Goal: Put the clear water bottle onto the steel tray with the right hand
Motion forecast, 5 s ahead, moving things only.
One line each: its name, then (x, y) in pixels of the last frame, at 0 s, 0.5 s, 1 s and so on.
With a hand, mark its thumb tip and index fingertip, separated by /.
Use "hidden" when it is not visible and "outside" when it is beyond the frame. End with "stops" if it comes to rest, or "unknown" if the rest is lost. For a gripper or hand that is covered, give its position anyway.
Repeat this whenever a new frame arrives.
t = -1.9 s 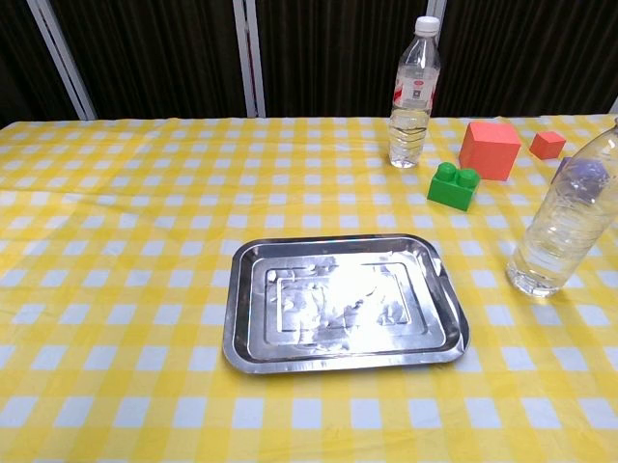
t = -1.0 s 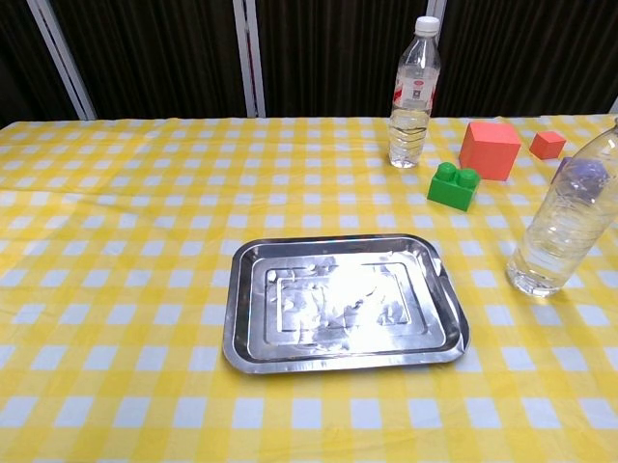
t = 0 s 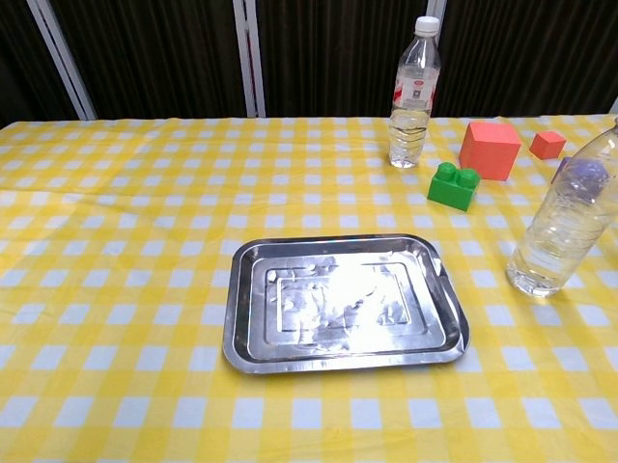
clear unlabelled water bottle with white cap: (572, 214) (572, 214) (565, 210) (569, 207) (576, 213) (568, 193) (573, 143) (575, 137) (522, 152) (454, 57) (428, 31)
right robot hand: outside (616, 270)/(582, 200) (593, 259)/(559, 189) (566, 242)/(539, 181) (543, 231)/(533, 201) (526, 202)/(529, 183) (528, 156)/(530, 134) (524, 156)/(530, 127) (464, 178)/(480, 137) (394, 67)/(408, 51) (367, 30)/(376, 17)

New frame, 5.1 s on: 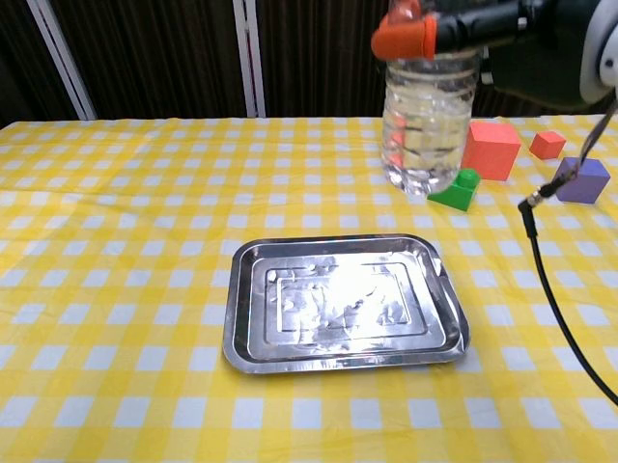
clear unlabelled water bottle with white cap: (436, 46) (443, 121) (375, 5) (403, 91) (501, 46) (457, 71) (405, 107) (486, 53) (475, 75) (417, 142) (401, 172)
right robot hand: (374, 44)/(381, 25) (386, 133)/(391, 118) (300, 0)/(311, 0) (340, 100)/(344, 83) (445, 61)/(447, 44) (397, 86)/(399, 67) (344, 119)/(348, 100) (433, 61)/(434, 47) (419, 84)/(418, 69) (362, 154)/(363, 136) (350, 180)/(353, 162)

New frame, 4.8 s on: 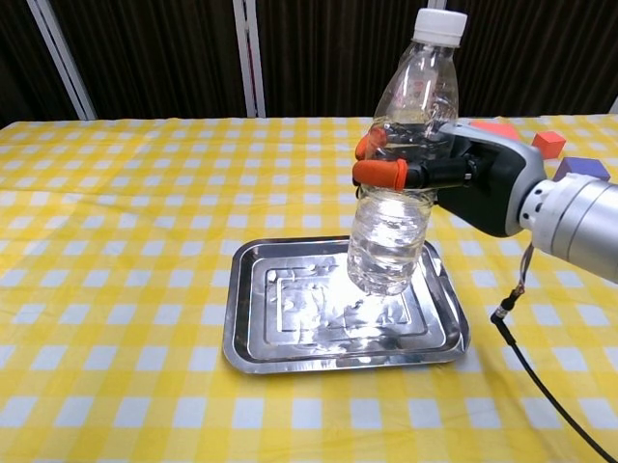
clear unlabelled water bottle with white cap: (406, 162) (394, 186) (417, 181) (427, 206) (424, 231) (397, 248) (383, 253) (393, 241) (409, 233) (426, 239) (433, 244)
right robot hand: (353, 172)/(356, 154) (346, 193)/(349, 175) (373, 183)/(378, 168) (384, 209)/(388, 191) (377, 247)/(381, 218) (353, 300)/(343, 240) (338, 318)/(320, 235) (351, 289)/(334, 209) (381, 261)/(362, 186) (415, 259)/(384, 184) (459, 269)/(414, 191)

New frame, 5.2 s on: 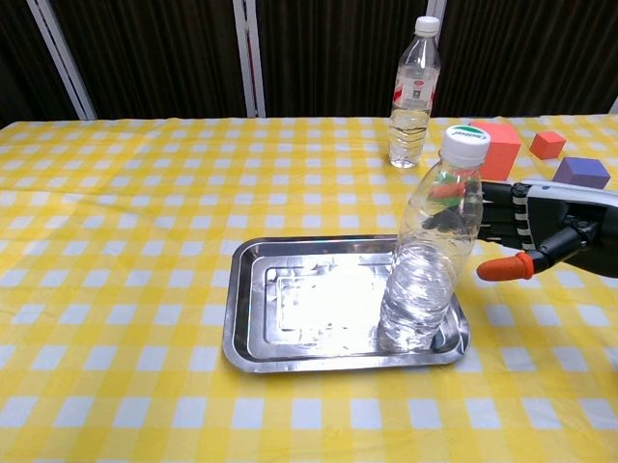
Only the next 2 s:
right robot hand: (478, 272)/(429, 193) (542, 246)/(491, 167) (578, 240)/(523, 144) outside outside

